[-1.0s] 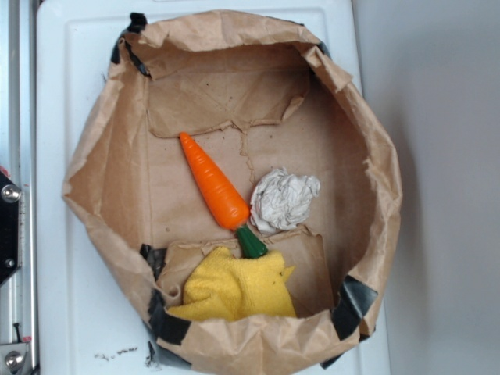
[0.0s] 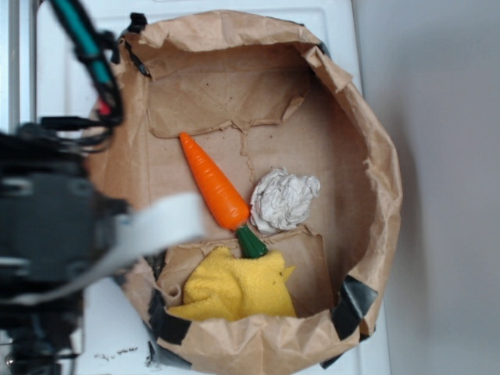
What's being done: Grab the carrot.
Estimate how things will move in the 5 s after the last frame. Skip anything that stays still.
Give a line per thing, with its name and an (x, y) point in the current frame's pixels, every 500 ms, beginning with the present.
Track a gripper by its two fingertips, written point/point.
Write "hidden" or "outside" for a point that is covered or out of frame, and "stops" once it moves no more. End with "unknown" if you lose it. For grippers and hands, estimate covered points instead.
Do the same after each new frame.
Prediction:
orange toy carrot: (221, 197) (221, 197) (221, 197) (221, 197) (221, 197) (221, 197) (221, 197) (221, 197) hidden hidden (260, 173)
crumpled white paper ball: (284, 201) (284, 201) (284, 201) (284, 201) (284, 201) (284, 201) (284, 201) (285, 200) (292, 196) (296, 189) (298, 184)
black robot gripper: (35, 273)/(90, 223) (106, 232)/(166, 179) (156, 205)/(216, 154) (174, 200)/(229, 157) (191, 195)/(242, 160) (188, 201)/(234, 167) (191, 208)/(234, 177) (202, 215)/(241, 187) (238, 215)/(266, 194) (242, 195)/(269, 173) (244, 184)/(271, 160)

